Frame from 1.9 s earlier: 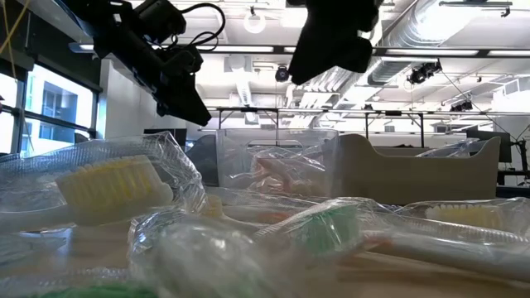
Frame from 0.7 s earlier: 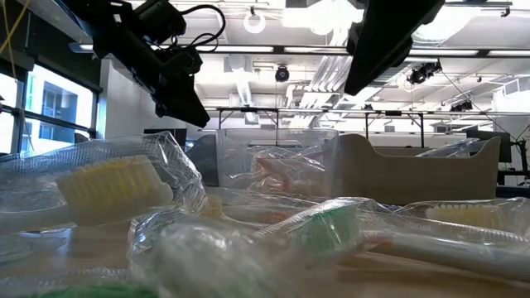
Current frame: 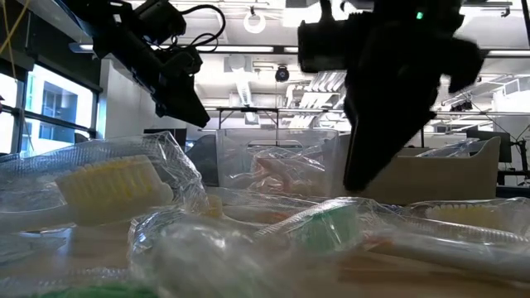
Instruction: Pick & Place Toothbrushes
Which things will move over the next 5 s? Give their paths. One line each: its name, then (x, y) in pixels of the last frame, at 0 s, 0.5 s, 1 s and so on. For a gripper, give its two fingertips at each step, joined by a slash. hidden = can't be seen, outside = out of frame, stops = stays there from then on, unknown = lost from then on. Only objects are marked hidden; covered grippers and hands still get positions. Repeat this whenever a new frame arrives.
wrapped blue toothbrush: (305, 210) (305, 210) (305, 210) (311, 166) (354, 70) (413, 72) (414, 94) (421, 126) (422, 132) (434, 147) (439, 152)
robot's right gripper: (350, 187)/(349, 184) (353, 216)/(351, 210) (356, 216)/(356, 214) (372, 181)/(372, 180) (394, 63)/(394, 63) (464, 74)/(464, 74) (453, 88)/(453, 88) (445, 118)/(445, 118) (437, 127)/(434, 123) (461, 121)/(459, 119) (448, 120)/(448, 120)

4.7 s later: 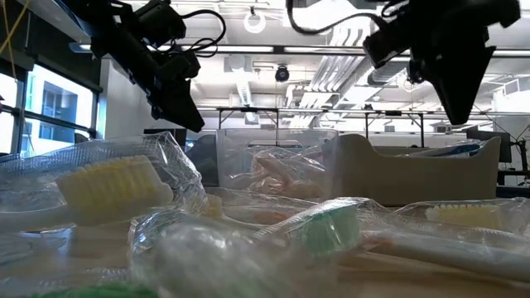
robot's left gripper: (199, 130)/(202, 126) (200, 127)/(201, 123) (184, 105)/(183, 104) (156, 82)/(156, 81) (160, 78)/(160, 78) (160, 76)/(160, 76) (149, 74)/(149, 74) (77, 88)/(77, 88) (30, 115)/(29, 115) (2, 158)/outside outside
robot's right gripper: (464, 123)/(462, 123) (406, 112)/(406, 112) (363, 97)/(363, 97) (330, 71)/(330, 71) (345, 64)/(345, 64) (359, 51)/(359, 52) (365, 46)/(365, 46) (362, 49)/(362, 49) (361, 51)/(361, 51) (361, 54)/(361, 54) (362, 58)/(362, 58)

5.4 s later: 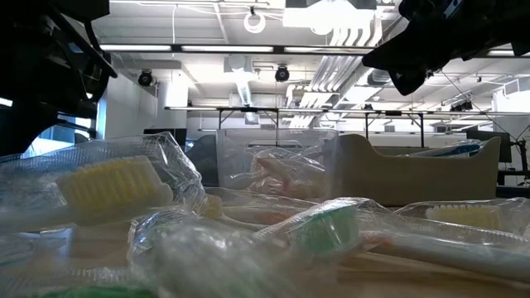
wrapped pink toothbrush: hidden hidden hidden hidden hidden hidden hidden (68, 43) (108, 24) (153, 19) (206, 46)
gray plastic bin: (147, 166) (147, 166) (147, 166) (147, 166) (140, 161) (133, 156) stops
robot's left gripper: outside outside outside outside outside outside outside (47, 80)/(43, 79) outside outside (234, 39)/(234, 39)

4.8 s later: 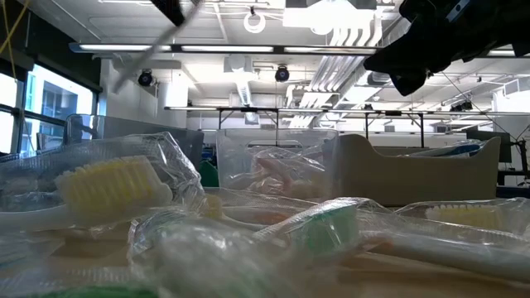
wrapped pink toothbrush: (161, 41) (268, 54) (277, 65) (268, 116) (265, 127) (267, 150) (269, 166) stops
robot's left gripper: (186, 29)/(186, 29) (278, 32)/(278, 32) (286, 47)/(286, 47) (278, 92)/(278, 92) (269, 108)/(271, 107) (269, 108)/(278, 97) (258, 79)/(259, 77) (177, 57)/(177, 57) (54, 67)/(54, 67) (22, 167)/(22, 167) (40, 163)/(40, 163)
robot's right gripper: (364, 65)/(364, 65) (363, 60)/(363, 60) (362, 66)/(362, 66) (361, 94)/(361, 94) (360, 93)/(360, 93) (362, 92)/(362, 92) (368, 90)/(368, 90) stops

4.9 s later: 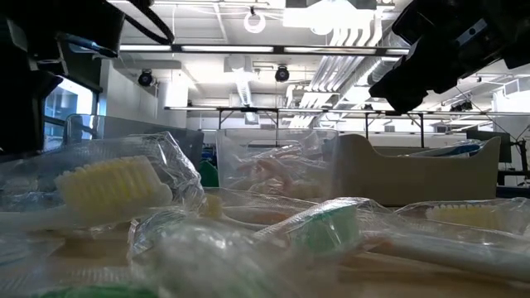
wrapped pink toothbrush: (269, 166) (269, 166) (269, 166) (269, 166) (269, 166) (273, 166) (279, 166) stops
gray plastic bin: (133, 156) (133, 159) (134, 162) (137, 164) (138, 164) (138, 164) (138, 164) (138, 164) (138, 164) (138, 164) (147, 164)
clear plastic bin: (277, 164) (277, 164) (277, 164) (277, 164) (277, 164) (281, 164) (288, 164) stops
robot's left gripper: (33, 162)/(33, 162) (82, 155)/(82, 155) (143, 171)/(143, 171) (180, 165)/(180, 165) (197, 159)/(197, 159) (223, 132)/(223, 132) (189, 104)/(189, 104) (185, 132)/(185, 132) (185, 136)/(185, 136) (189, 145)/(189, 145) (206, 152)/(206, 152)
robot's right gripper: (370, 92)/(370, 92) (370, 91)/(370, 91) (369, 90)/(369, 90) (369, 90)/(369, 90) (369, 90)/(369, 90) (370, 91)/(369, 91) (374, 90)/(374, 90) (372, 92)/(372, 92) (370, 115)/(370, 115) (358, 143)/(358, 143) (346, 150)/(346, 150)

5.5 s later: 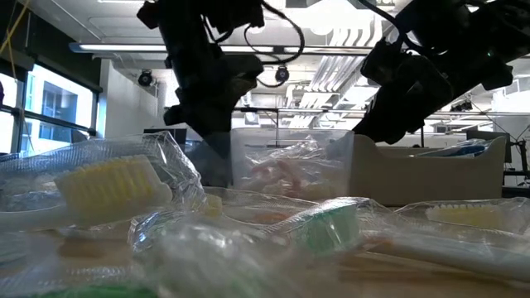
robot's left gripper: (226, 156)/(226, 156) (223, 160)/(223, 160) (212, 137)/(212, 137) (198, 106)/(198, 106) (147, 80)/(147, 80) (171, 46)/(171, 46) (209, 61)/(209, 61) (264, 57)/(264, 47) (292, 87)/(290, 80) (299, 152)/(293, 146) (300, 170)/(293, 165)
robot's right gripper: (341, 143)/(341, 143) (343, 146)/(343, 146) (349, 135)/(349, 135) (368, 93)/(368, 93) (375, 86)/(375, 86) (375, 86)/(375, 86) (379, 69)/(379, 70) (384, 69)/(384, 69) (387, 78)/(387, 78) stops

